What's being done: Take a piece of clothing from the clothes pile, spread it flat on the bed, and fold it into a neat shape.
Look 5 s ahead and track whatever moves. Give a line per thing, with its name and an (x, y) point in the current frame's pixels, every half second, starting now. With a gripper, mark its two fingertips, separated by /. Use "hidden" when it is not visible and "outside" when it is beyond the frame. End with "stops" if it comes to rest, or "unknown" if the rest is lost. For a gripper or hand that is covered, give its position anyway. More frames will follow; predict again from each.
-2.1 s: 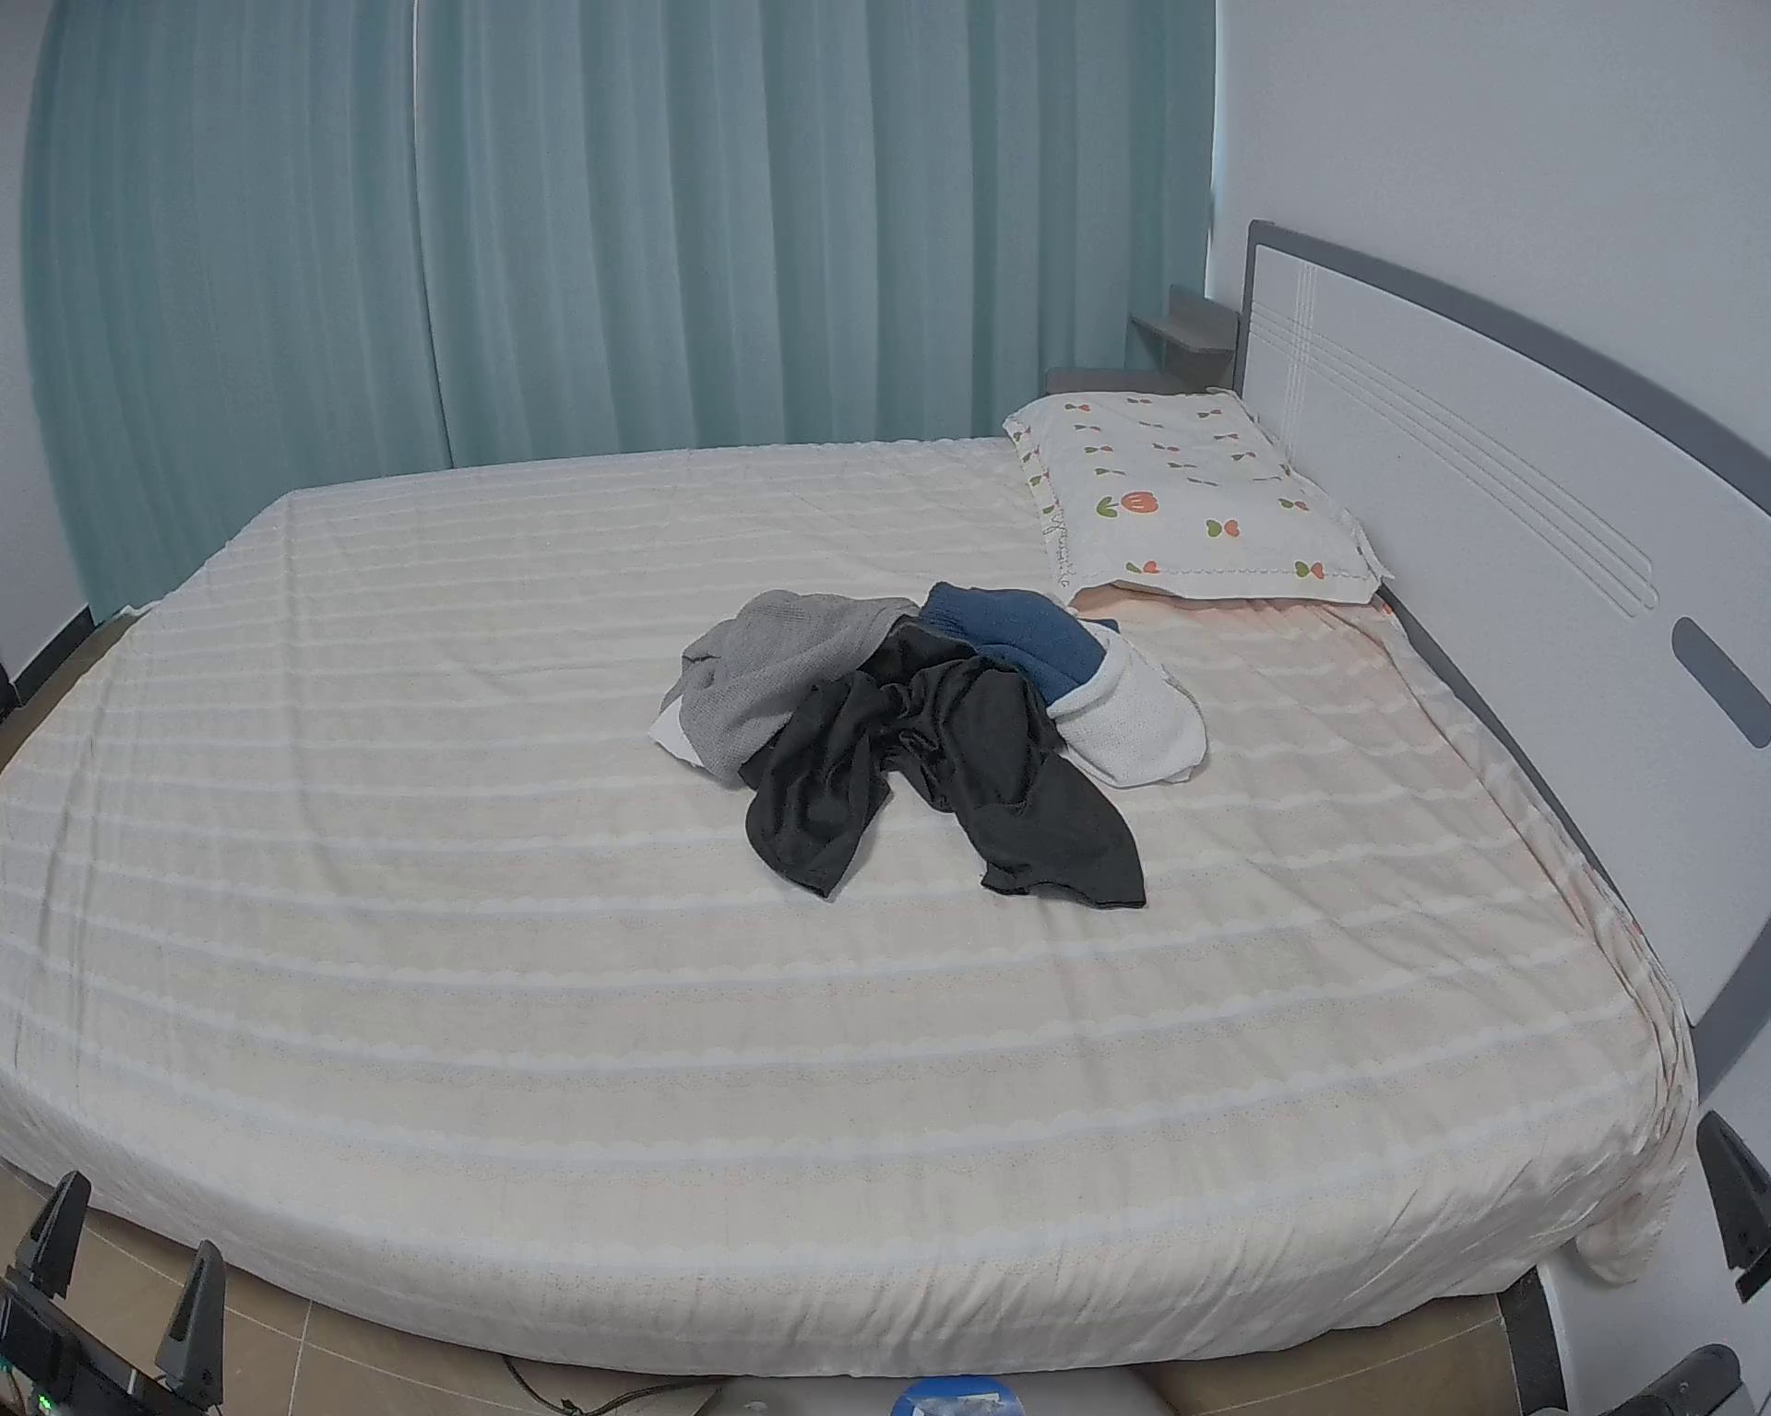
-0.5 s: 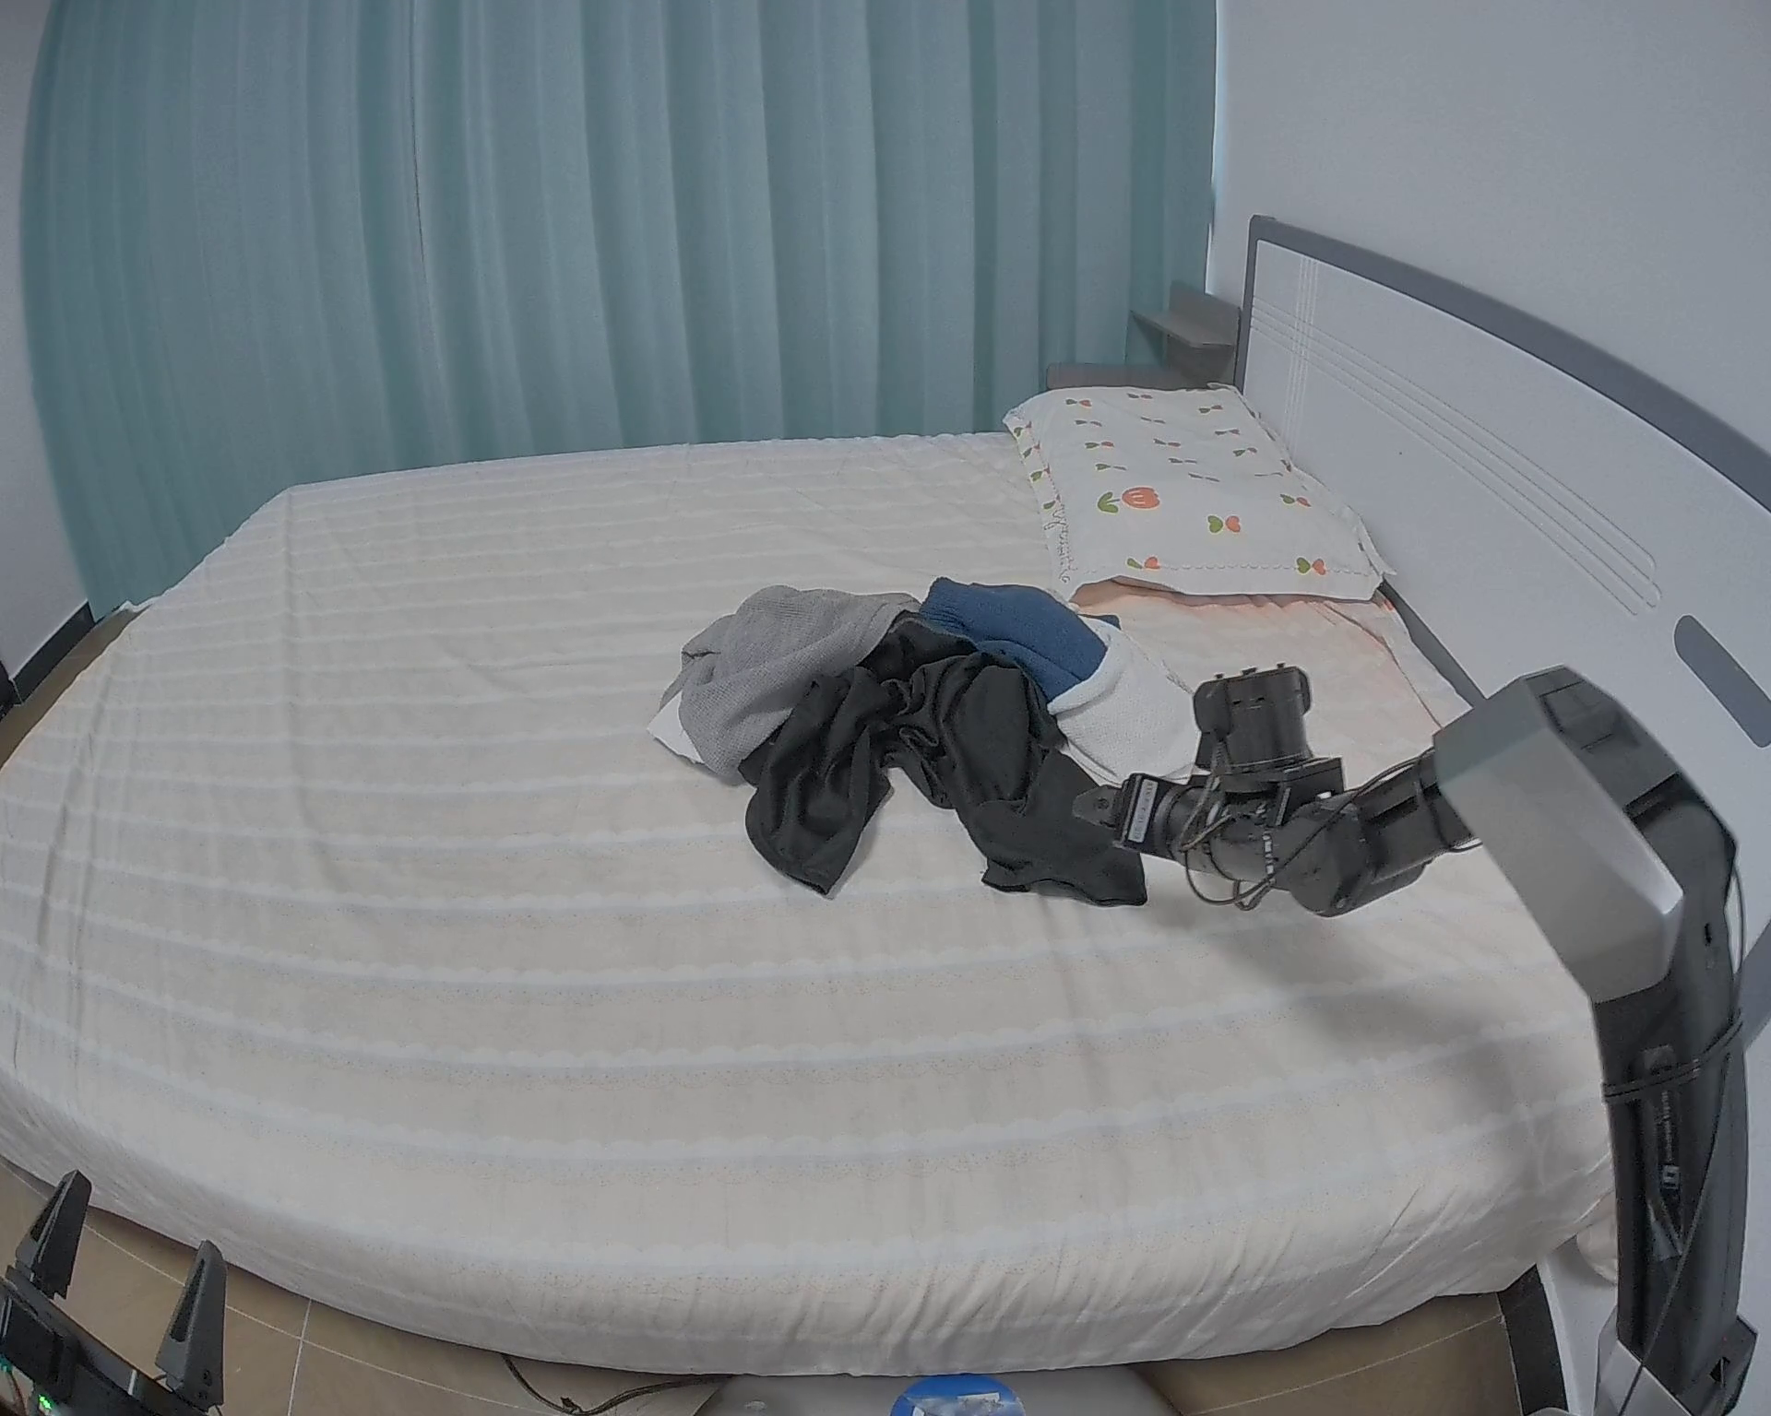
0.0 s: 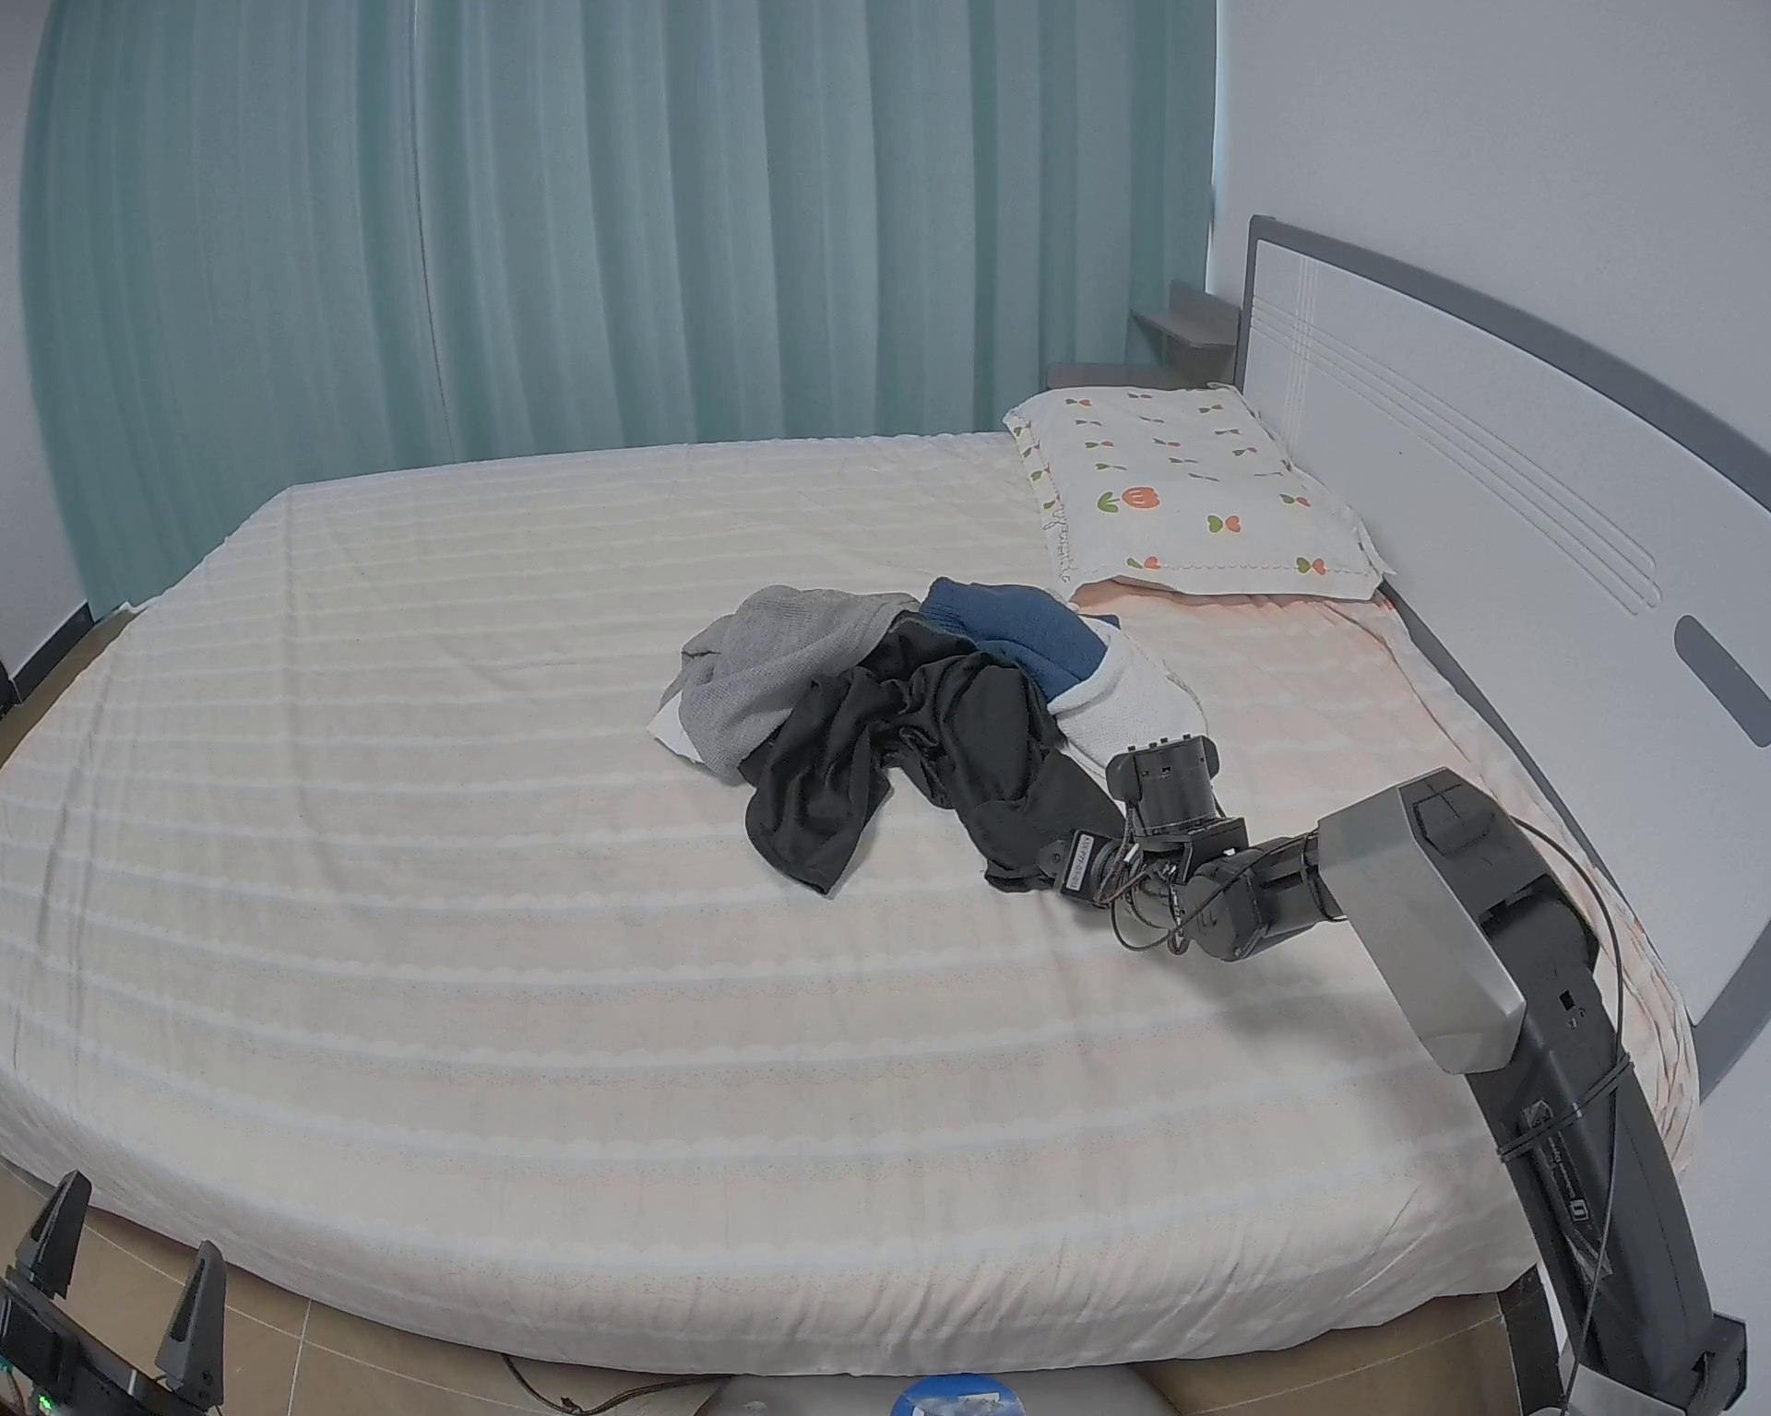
black T-shirt: (938, 763) (938, 763) (946, 769) (992, 829) (1037, 836) (1064, 815) (1088, 790) (1113, 765) (1125, 755) (1132, 755) (1130, 778)
robot's left gripper: (87, 1179)/(212, 1247) (87, 1179)/(212, 1248) (87, 1179)/(212, 1248) (87, 1179)/(213, 1248) (13, 1079)/(117, 1144) (146, 949)/(282, 1021) (474, 959)/(626, 1020) (710, 940)/(856, 987) (779, 932)/(912, 970) (799, 918)/(925, 944) (845, 916)/(853, 916)
robot's right gripper: (1056, 849)/(1122, 869) (1109, 853)/(1116, 855) (1140, 866)/(1147, 870) (1250, 846)/(1253, 853) (1327, 738)/(1330, 746) (1318, 636)/(1321, 645) (1331, 528)/(1334, 538) (1342, 440)/(1344, 450) (1356, 403)/(1357, 414) (1365, 406)/(1367, 416) (1366, 449)/(1368, 459)

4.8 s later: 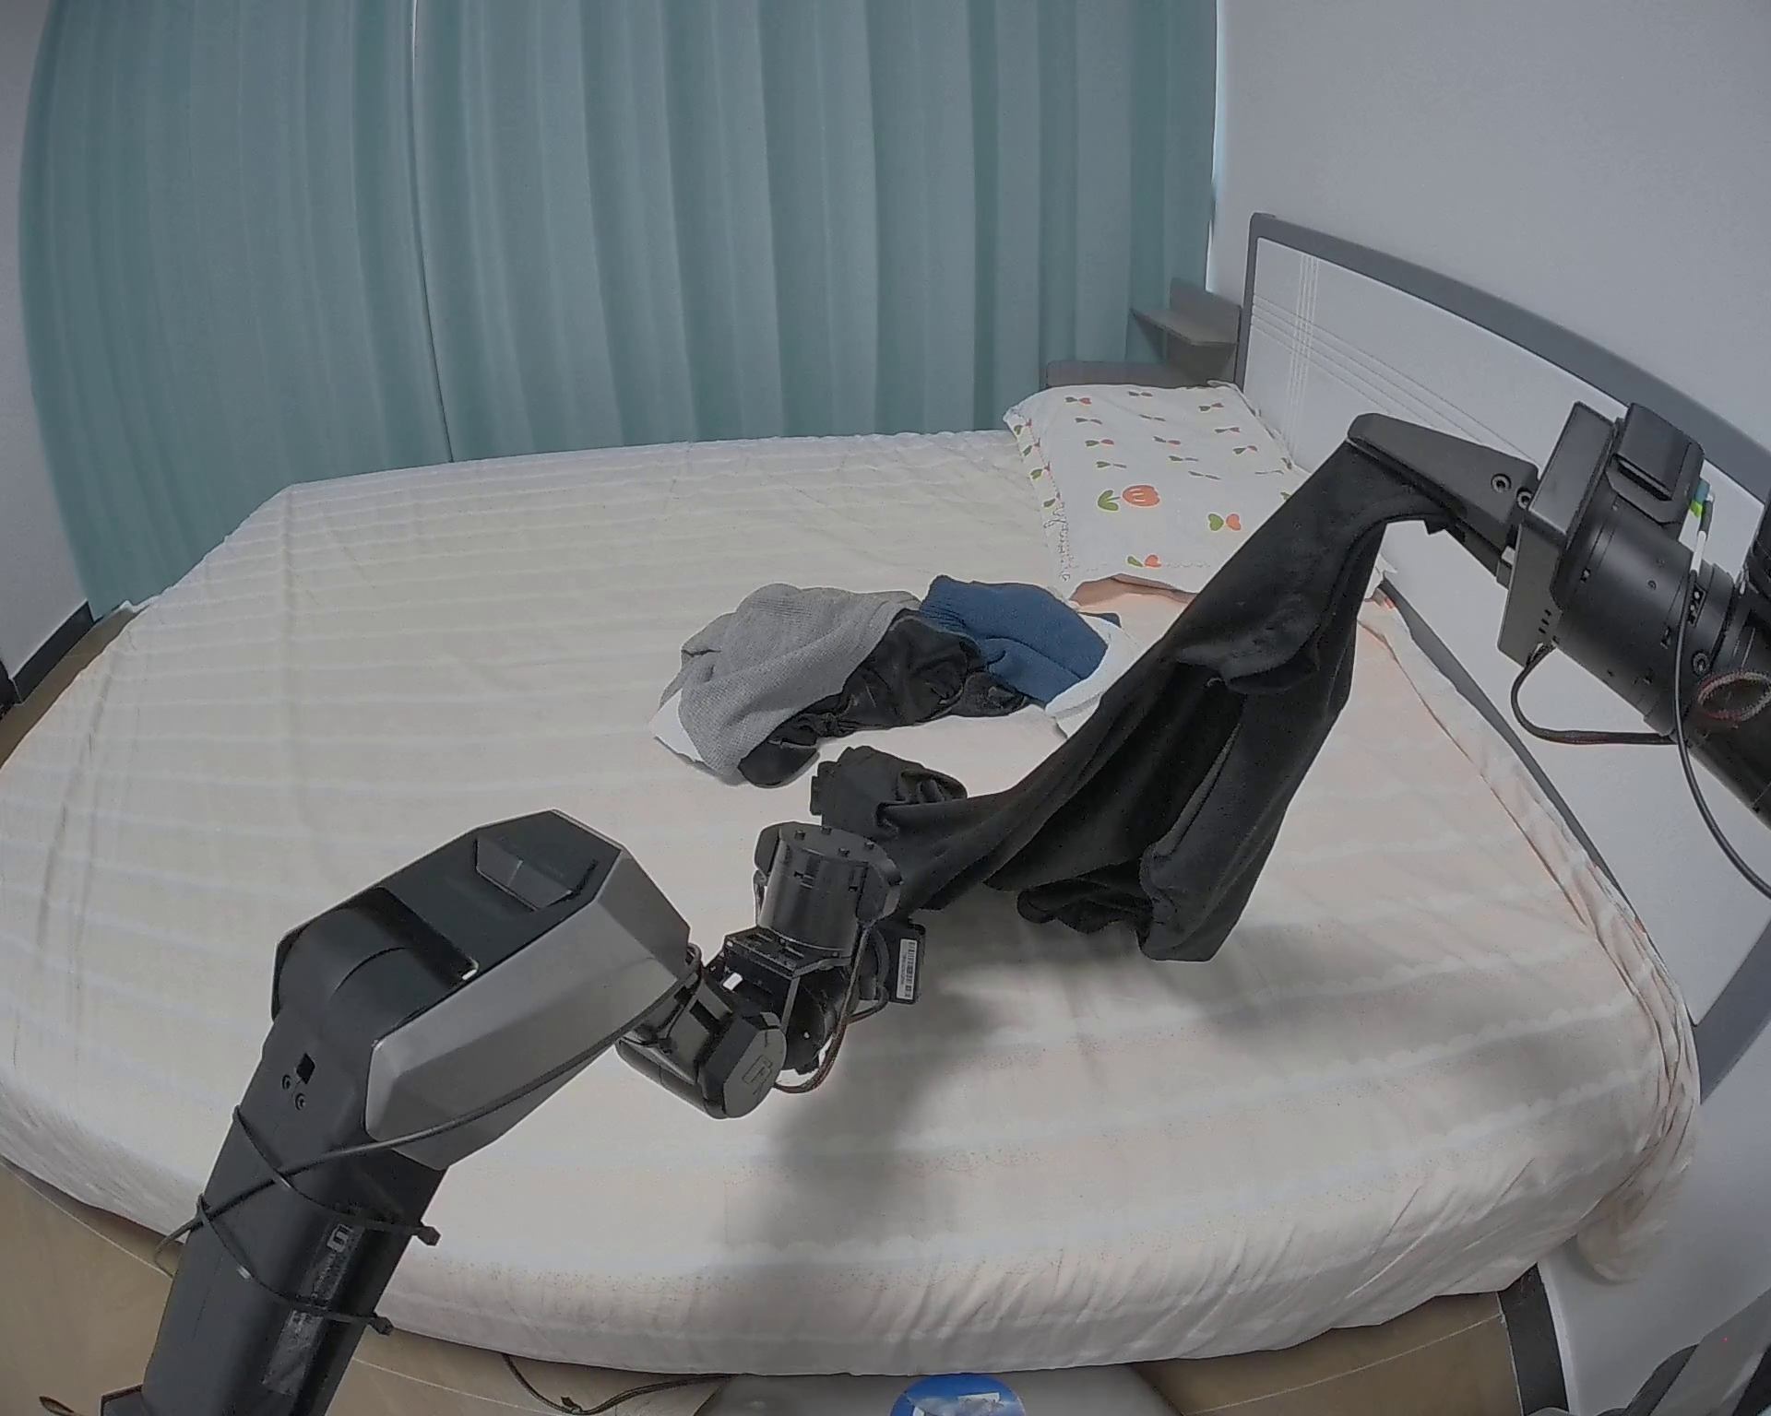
black T-shirt: (1135, 758) (1123, 808) (1092, 754) (1067, 882) (1040, 951) (1024, 932) (1021, 924) (1046, 926) (1074, 902) (1093, 910) (1103, 922)
robot's left gripper: (846, 919)/(884, 923) (826, 843)/(835, 842) (731, 610)/(740, 604) (673, 755)/(681, 750) (713, 858)/(721, 853) (718, 876)/(726, 871) (704, 873)/(712, 869) (670, 833)/(678, 828) (635, 804)/(643, 798) (629, 811)/(637, 806) (628, 820)/(636, 815)
robot's right gripper: (1373, 415)/(1375, 425) (1345, 501)/(1348, 510) (1395, 328)/(1398, 336) (1360, 597)/(1363, 604) (1289, 720)/(1293, 726) (1276, 732)/(1280, 738) (1280, 723)/(1285, 729) (1305, 697)/(1310, 703) (1331, 615)/(1336, 622) (1338, 618)/(1343, 624) (1328, 635)/(1333, 641)

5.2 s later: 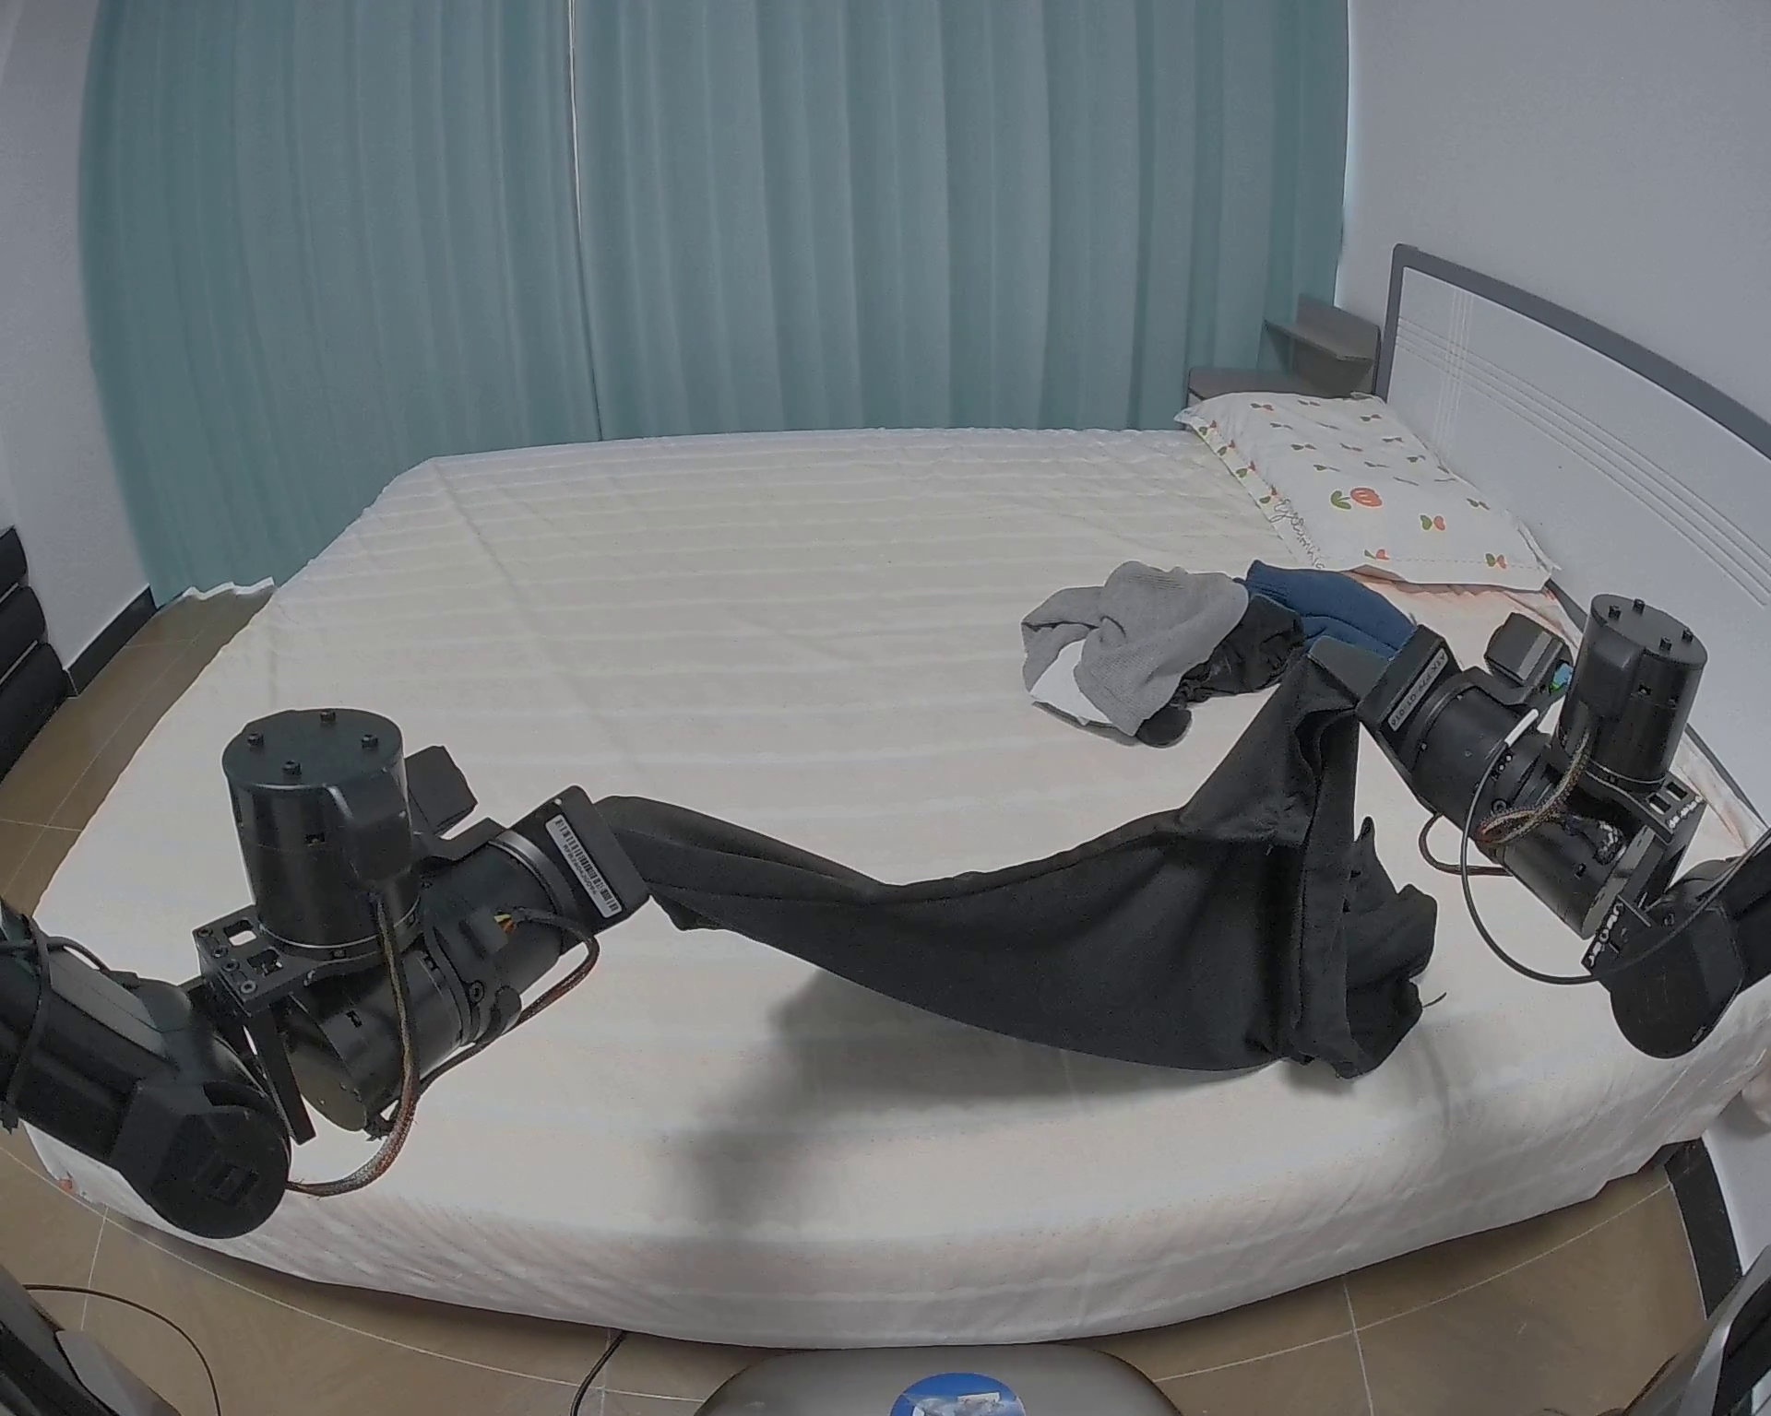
black T-shirt: (1107, 926) (1112, 932) (1115, 940) (1087, 960) (1052, 962) (1025, 841) (988, 747) (989, 812) (980, 913) (963, 968) (955, 1007)
robot's left gripper: (629, 821)/(636, 816) (629, 826)/(637, 821) (627, 832)/(635, 828) (582, 885)/(590, 880) (520, 907)/(528, 903) (414, 731)/(421, 725) (426, 487)/(434, 478) (534, 568)/(542, 561) (598, 677)/(605, 671) (609, 738)/(614, 732) (630, 773)/(635, 768)
robot's right gripper: (1328, 636)/(1332, 642) (1328, 633)/(1332, 640) (1318, 642)/(1322, 648) (1354, 711)/(1359, 717) (1455, 677)/(1459, 683) (1650, 390)/(1651, 400) (1591, 162)/(1595, 174) (1445, 222)/(1450, 231) (1297, 439)/(1302, 445) (1248, 562)/(1254, 567) (1226, 621)/(1232, 626)

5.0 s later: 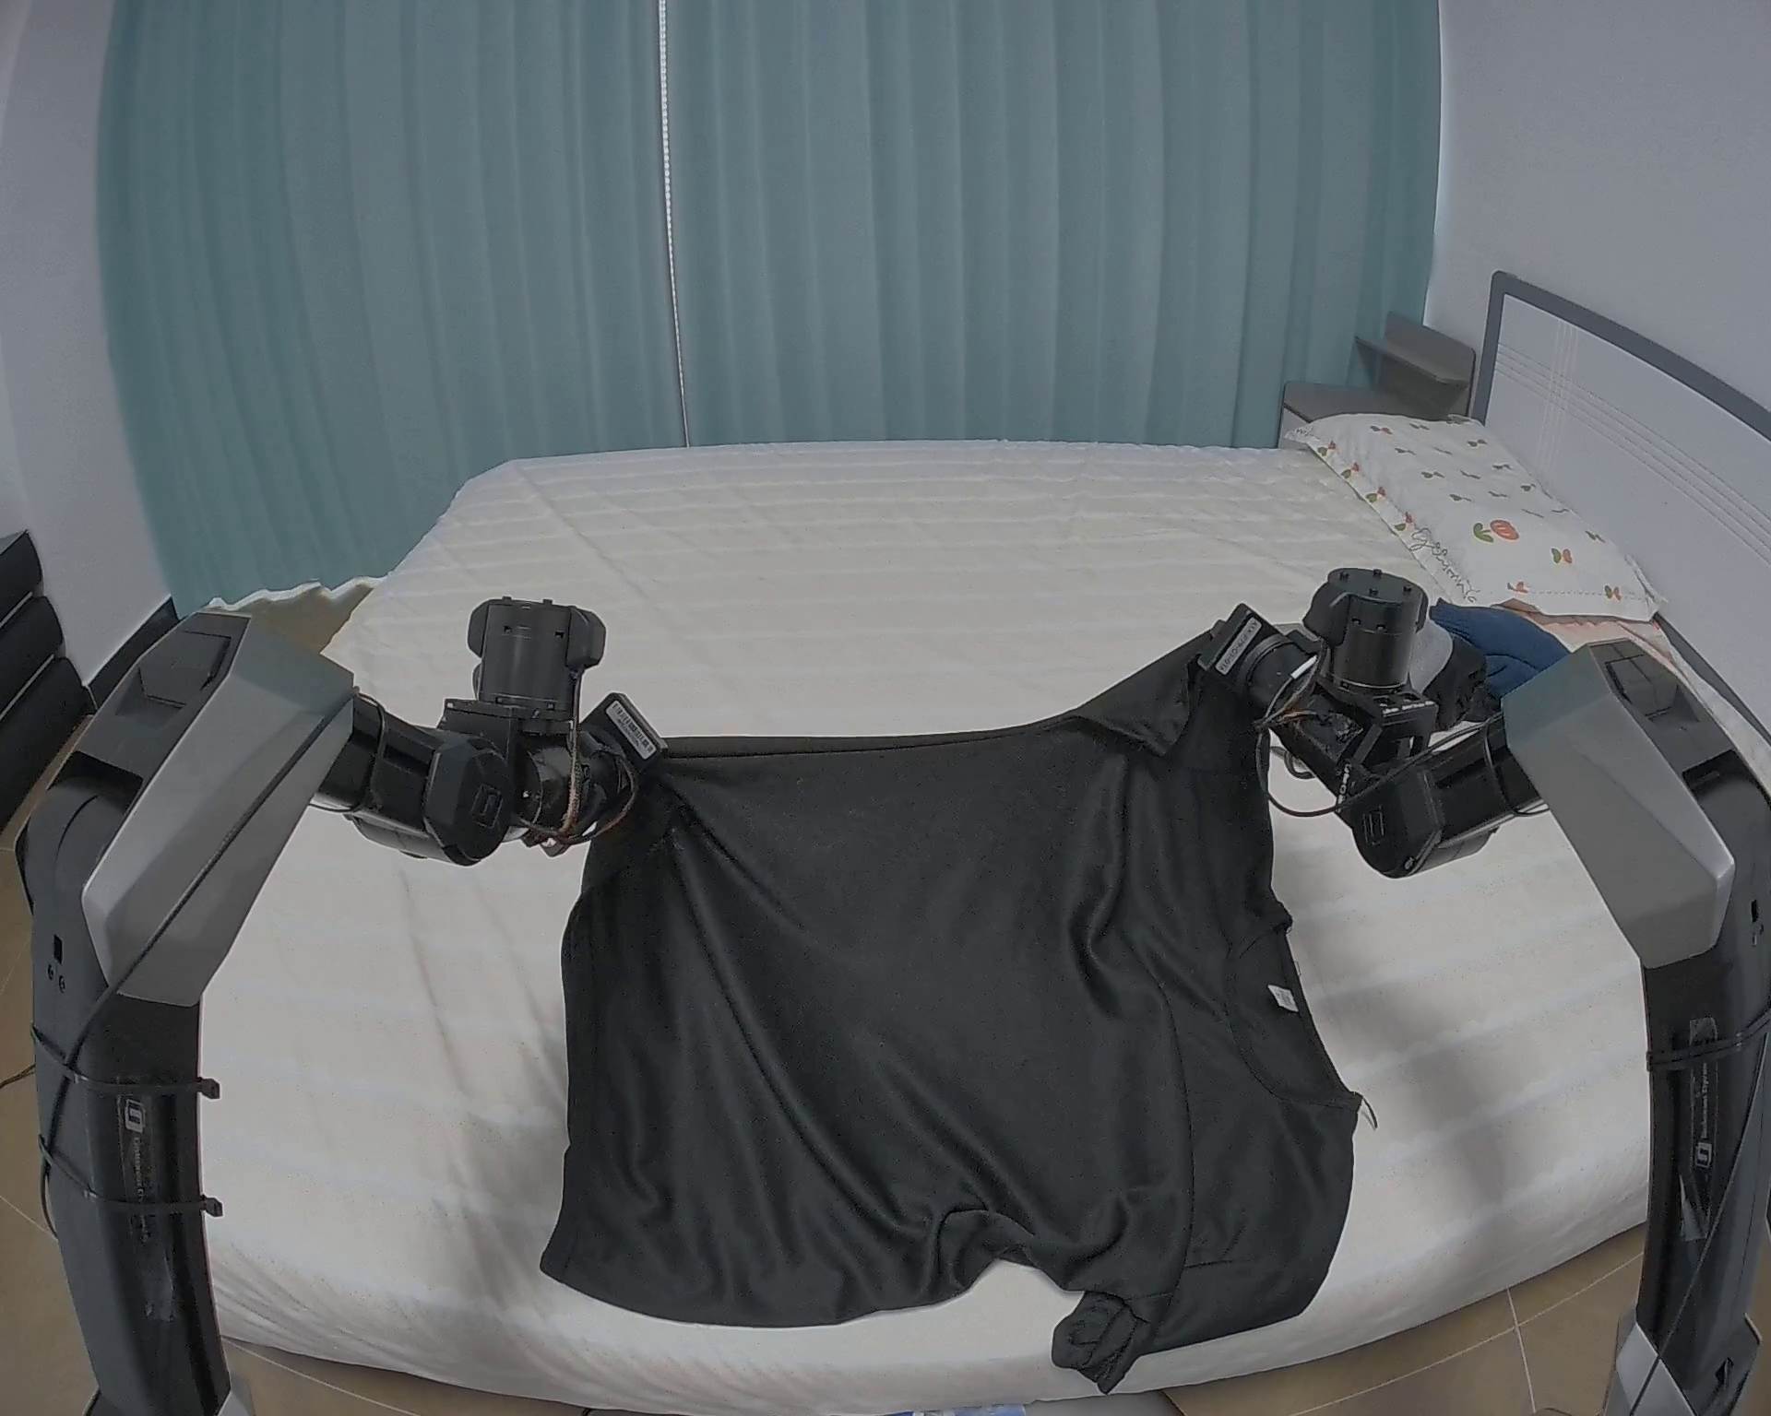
black T-shirt: (955, 1007) (950, 1030) (949, 1037) (949, 1054) (949, 1054) (945, 1032) (945, 1004) (907, 993) (881, 977) (882, 951) (883, 940)
robot's left gripper: (630, 773)/(635, 768) (631, 801)/(681, 746) (588, 847)/(662, 758) (538, 887)/(627, 802) (544, 1013)/(628, 921) (563, 1090)/(642, 989) (568, 1087)/(644, 983) (576, 1093)/(655, 989) (582, 1086)/(660, 977) (529, 1130)/(612, 1028) (514, 1129)/(598, 1039)
robot's right gripper: (1226, 621)/(1232, 626) (1179, 672)/(1244, 720) (1227, 701)/(1292, 774) (1281, 770)/(1335, 859) (1298, 849)/(1350, 939) (1299, 886)/(1352, 976) (1300, 885)/(1353, 975) (1299, 885)/(1353, 975) (1288, 875)/(1347, 961) (1274, 949)/(1338, 1030) (1275, 977)/(1340, 1059)

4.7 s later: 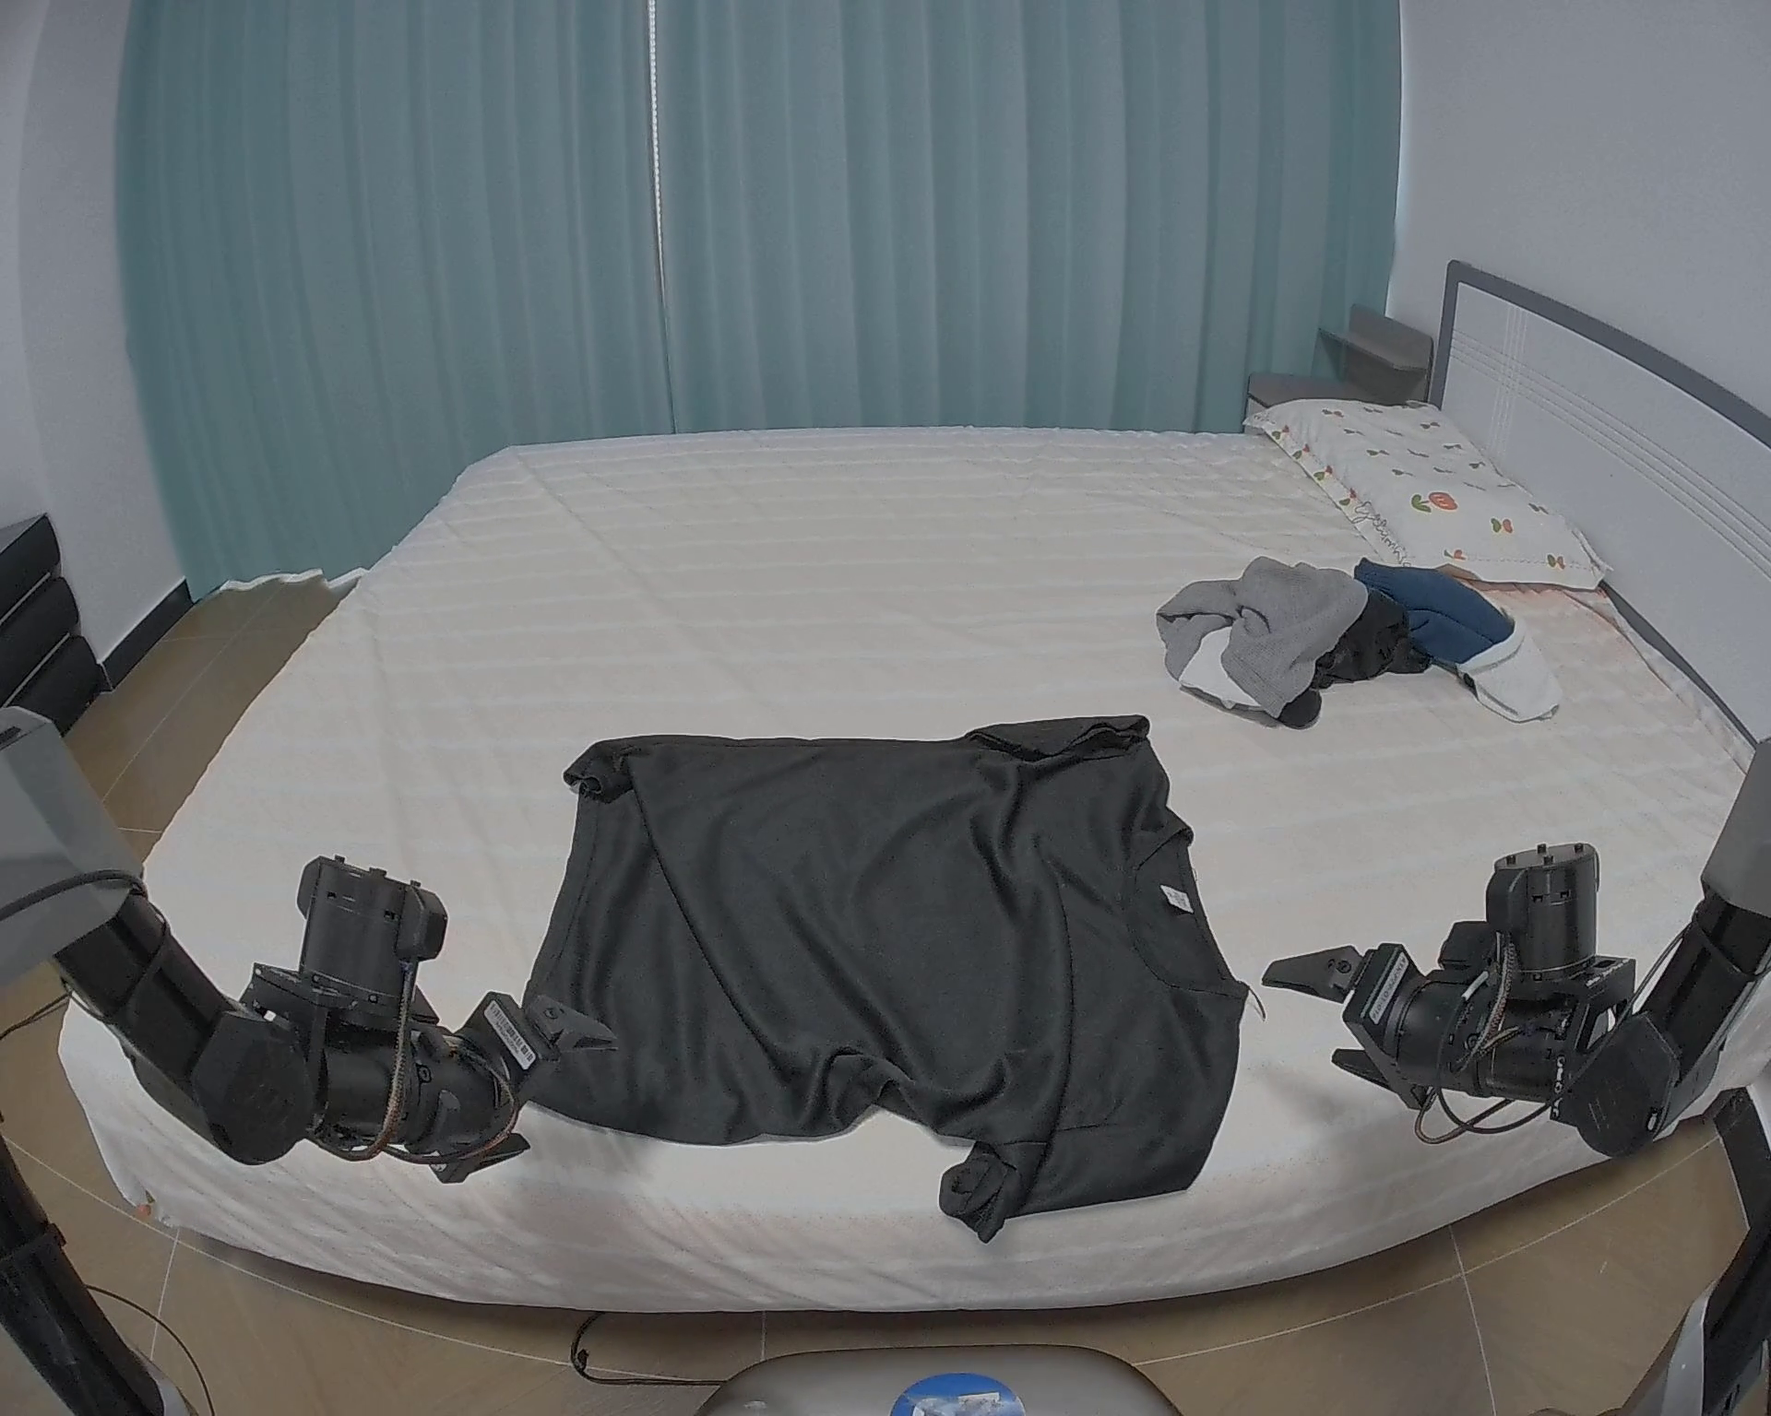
black T-shirt: (883, 940) (883, 940) (883, 940) (876, 943) (872, 943) (869, 937) (863, 915) (863, 888) stops
robot's left gripper: (524, 1143)/(608, 1046) (509, 1108)/(592, 1023) (502, 1087)/(560, 1026) (458, 1045)/(463, 1040) (436, 1024)/(439, 1018) (433, 996)/(436, 989) (409, 960)/(411, 953) (401, 963)/(404, 956) (406, 973)/(408, 967) stops
robot's right gripper: (1275, 964)/(1339, 1045) (1274, 982)/(1339, 1064) (1266, 994)/(1332, 1073) (1191, 1017)/(1268, 1087) (1186, 1038)/(1236, 1071) (1212, 949)/(1216, 952) (1201, 856)/(1205, 860) (1177, 784)/(1181, 787) (1126, 792)/(1184, 837) (1134, 883)/(1219, 942) (1042, 962)/(1138, 1011)

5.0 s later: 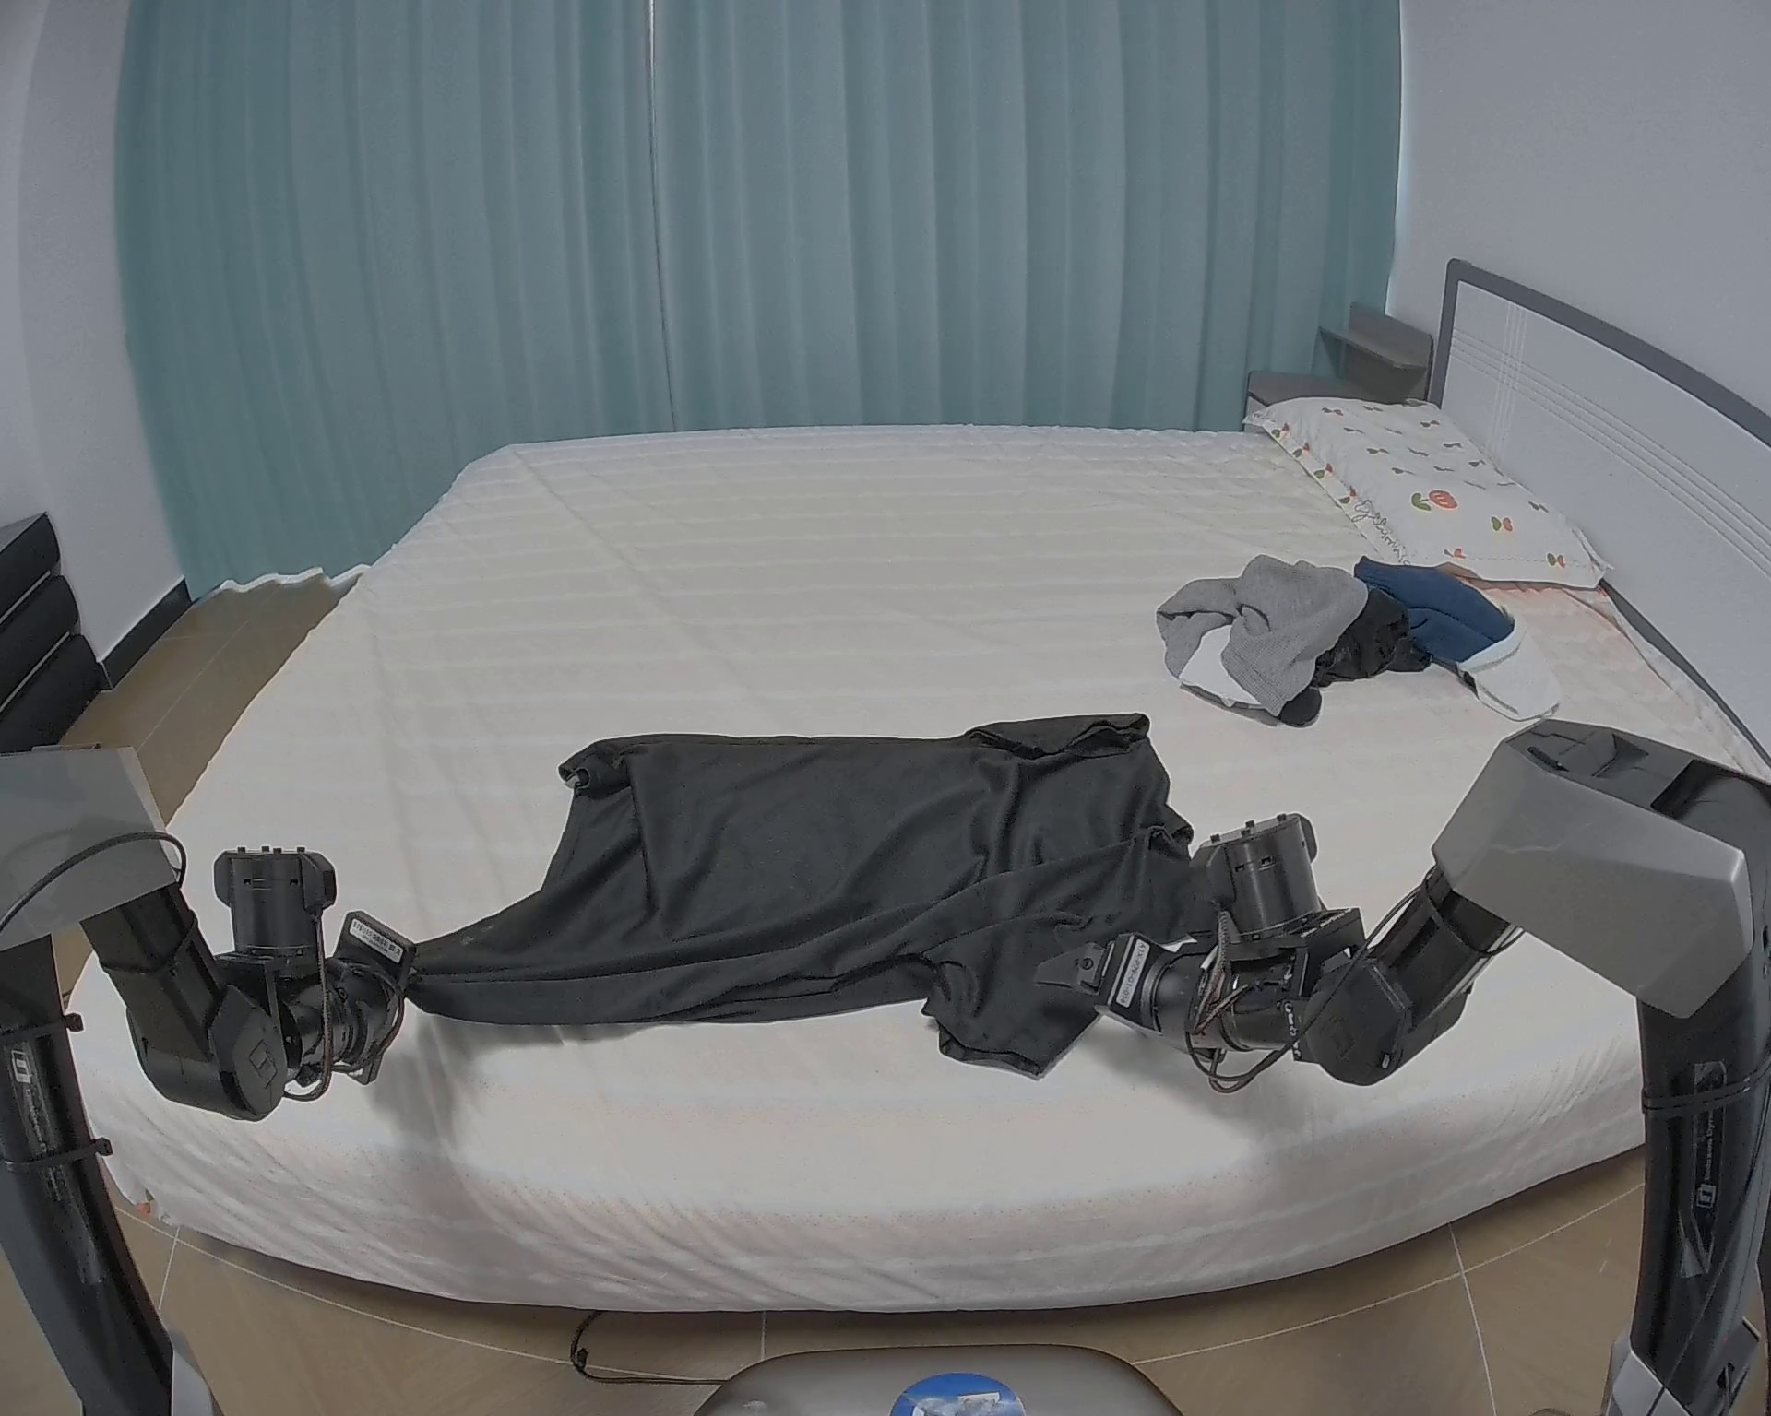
black T-shirt: (861, 885) (861, 888) (874, 924) (889, 956) (902, 979) (896, 982) (896, 982) (915, 989) (929, 1002) (925, 1032) (921, 1062)
robot's left gripper: (408, 983)/(410, 976) (411, 988)/(413, 981) (430, 1029)/(433, 1023) (468, 1121)/(473, 1116) (467, 1166)/(476, 1160) (428, 1165)/(518, 1098) (423, 1114)/(505, 1037) (420, 1109)/(496, 1026) (421, 1099)/(493, 1011) (425, 1055)/(495, 964) (480, 890)/(549, 797)
robot's right gripper: (1042, 962)/(1138, 1011) (1072, 985)/(1079, 989) (1174, 1048)/(1179, 1051) (1271, 1146)/(1276, 1148) (1271, 1202)/(1276, 1203) (1235, 1068)/(1329, 1119) (1298, 988)/(1366, 1063) (1315, 995)/(1374, 1079) (1314, 998)/(1373, 1081) stops

